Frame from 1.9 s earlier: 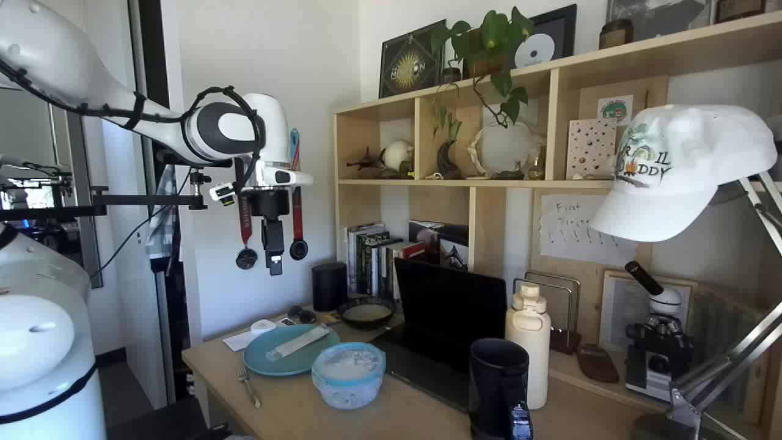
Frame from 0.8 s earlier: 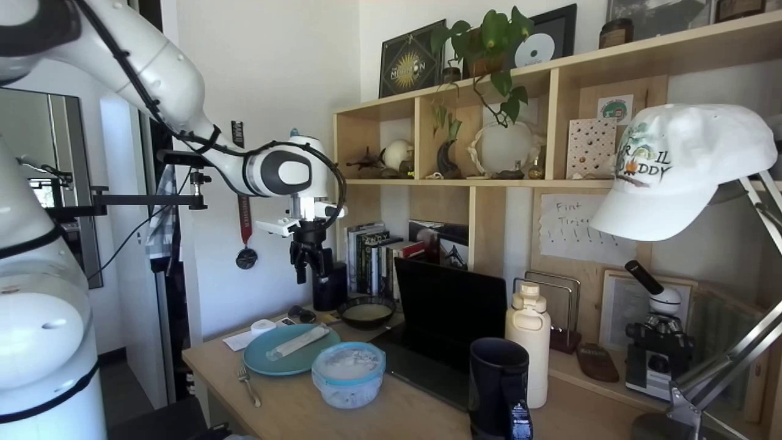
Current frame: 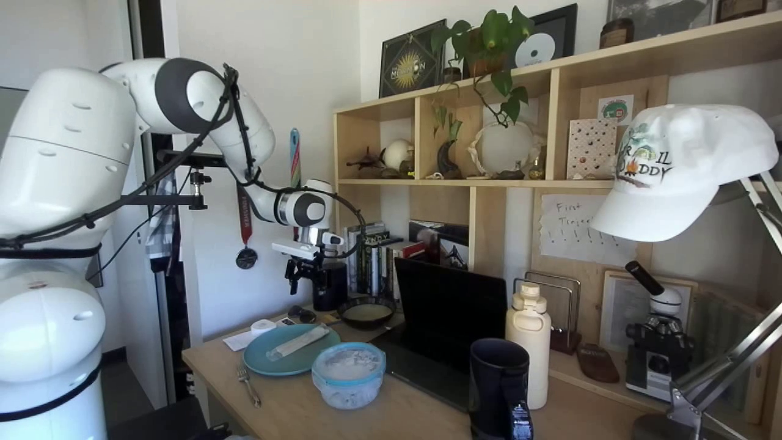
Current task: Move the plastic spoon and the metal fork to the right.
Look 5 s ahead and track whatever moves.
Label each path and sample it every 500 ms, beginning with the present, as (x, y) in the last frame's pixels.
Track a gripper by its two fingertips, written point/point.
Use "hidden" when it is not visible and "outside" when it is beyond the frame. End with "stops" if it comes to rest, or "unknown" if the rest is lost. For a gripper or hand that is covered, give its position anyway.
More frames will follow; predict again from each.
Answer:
wrapped white plastic spoon: (298, 342) (298, 342) (298, 342) (297, 342) (300, 334) (296, 309) (281, 301) (262, 330) (273, 328) (309, 327) (356, 335)
gripper: (319, 301)/(295, 294) (317, 327)/(294, 318) (313, 341)/(290, 332) (309, 344)/(295, 339) (306, 337)/(304, 336) (305, 309)/(303, 308) (292, 305)/(290, 304) (269, 337)/(267, 336) (272, 336)/(272, 336) (326, 327)/(325, 326) (374, 335)/(372, 333)

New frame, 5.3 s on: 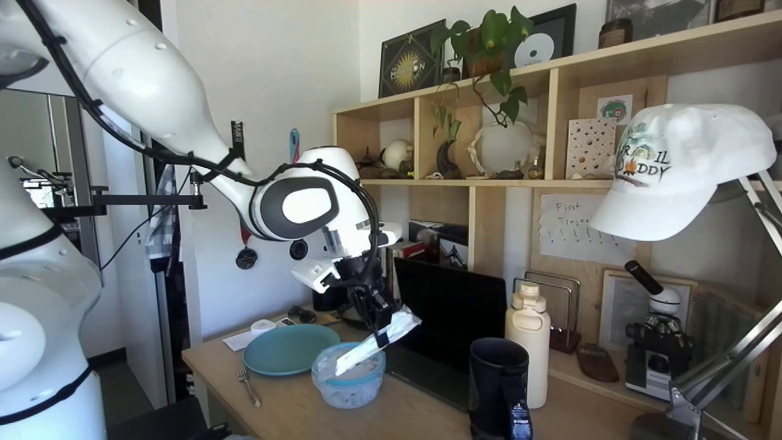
wrapped white plastic spoon: (373, 343) (370, 363) (368, 383) (367, 398) (367, 413) (369, 423) (376, 425) stops
gripper: (385, 344)/(382, 342) (387, 362)/(385, 360) (382, 379)/(379, 377) (383, 394)/(380, 391) (386, 411)/(383, 408) (385, 424)/(381, 419) (399, 427)/(377, 407) (389, 377)/(359, 358) (346, 313)/(317, 303) (314, 326)/(286, 314) (287, 338)/(260, 323)

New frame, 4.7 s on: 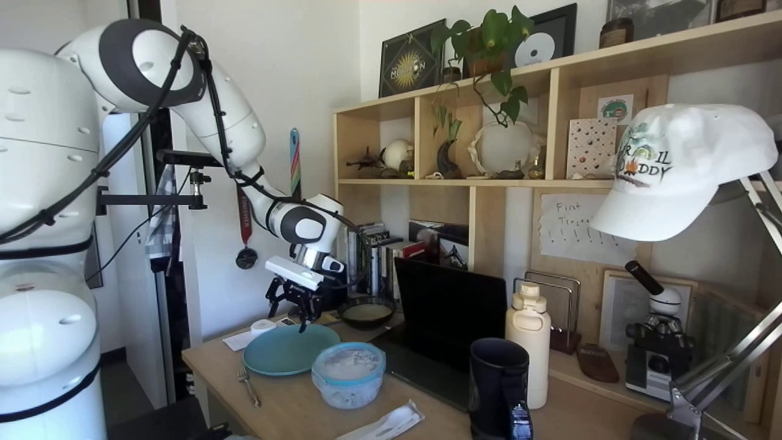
gripper: (303, 331)/(274, 318) (270, 348)/(242, 332) (248, 369)/(220, 350) (246, 377)/(218, 360) (245, 387)/(216, 370) (260, 377)/(228, 365) (261, 375)/(227, 364) (254, 390)/(217, 379) (267, 387)/(229, 380) (261, 394)/(224, 386) (256, 395)/(234, 390)

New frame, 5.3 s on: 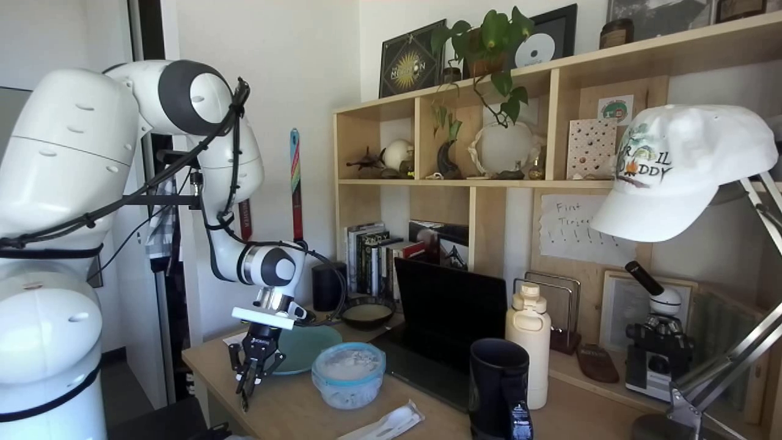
metal fork: (246, 389) (246, 387) (254, 375) (266, 345) (274, 336) (295, 346) (337, 342) (371, 349) (397, 362) (397, 377) (393, 386)
gripper: (251, 394)/(241, 392) (246, 394)/(245, 394) (256, 382)/(254, 382) (266, 347)/(265, 347) (270, 341)/(269, 341) (290, 352)/(290, 351) (335, 346)/(335, 346) (370, 360)/(369, 360) (391, 375)/(390, 375) (389, 393)/(388, 392) (387, 398)/(386, 397)

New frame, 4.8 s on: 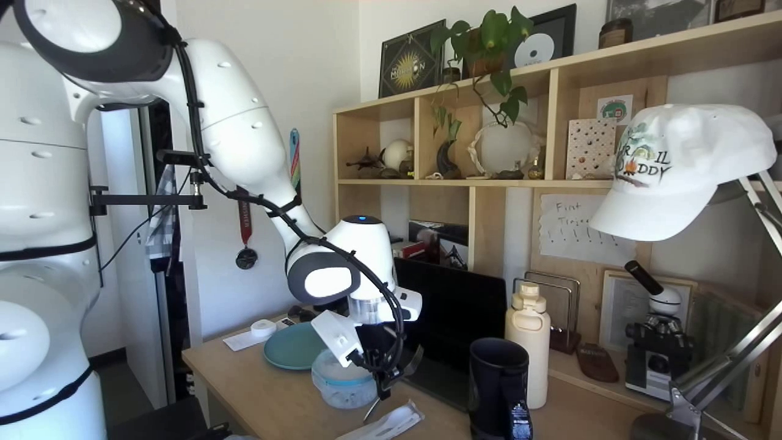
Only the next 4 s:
metal fork: (393, 384) (393, 389) (388, 400) (378, 406) (366, 412) stops
gripper: (386, 397)/(385, 396) (388, 401)/(387, 400) (381, 411)/(381, 410) (373, 414)/(372, 413) (354, 421)/(353, 419) (348, 431)/(343, 416) (362, 421)/(347, 390) (353, 344)/(332, 325) (337, 279)/(314, 272)

